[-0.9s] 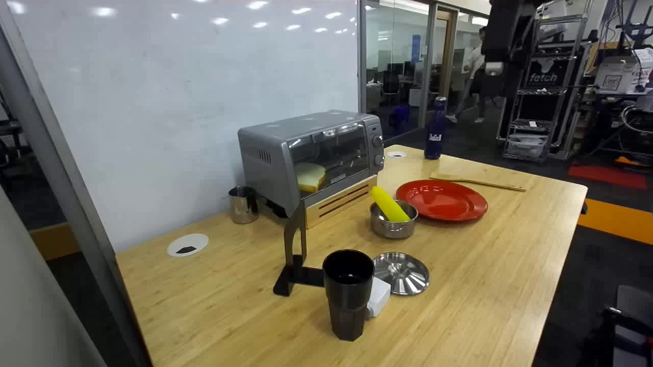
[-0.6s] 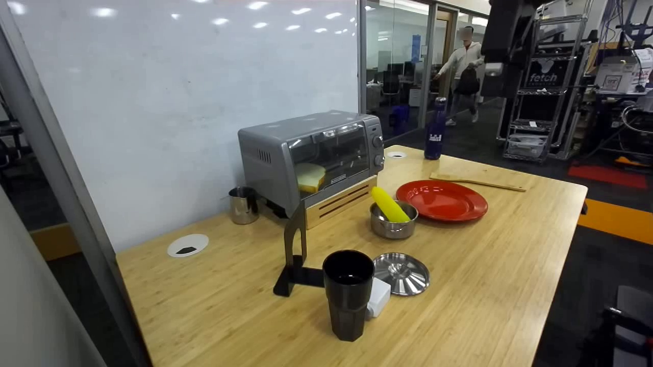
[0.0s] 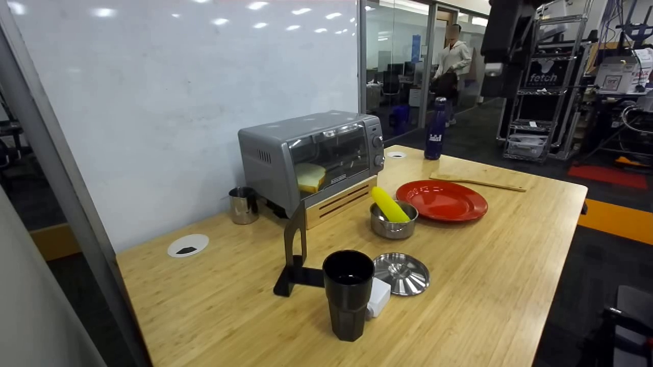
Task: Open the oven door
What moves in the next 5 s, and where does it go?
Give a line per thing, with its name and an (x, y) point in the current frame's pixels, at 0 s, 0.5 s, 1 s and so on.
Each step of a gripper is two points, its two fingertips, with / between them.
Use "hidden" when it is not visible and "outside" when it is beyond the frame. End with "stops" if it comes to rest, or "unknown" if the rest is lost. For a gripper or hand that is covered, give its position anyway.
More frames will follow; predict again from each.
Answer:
gripper: (505, 97)/(490, 96) (499, 87)/(491, 98) (445, 70)/(442, 92) (406, 82)/(406, 106) (406, 80)/(405, 104) (383, 86)/(388, 109) (357, 101)/(371, 123) (343, 113)/(359, 135) (339, 124)/(356, 144) stops

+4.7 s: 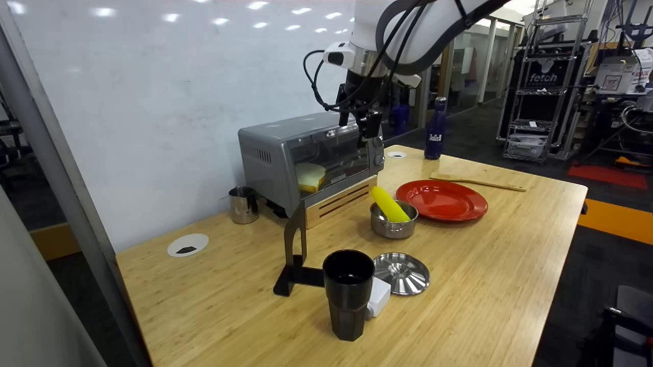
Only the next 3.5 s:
glass oven door: (333, 156) (335, 157) (338, 158) (343, 162) (348, 165) (359, 192) stops
gripper: (343, 126)/(360, 146) (342, 127)/(361, 146) (340, 144)/(363, 161) (349, 150)/(374, 166) (357, 154)/(383, 170) (360, 158)/(388, 175) (359, 154)/(386, 172) (379, 113)/(392, 132)

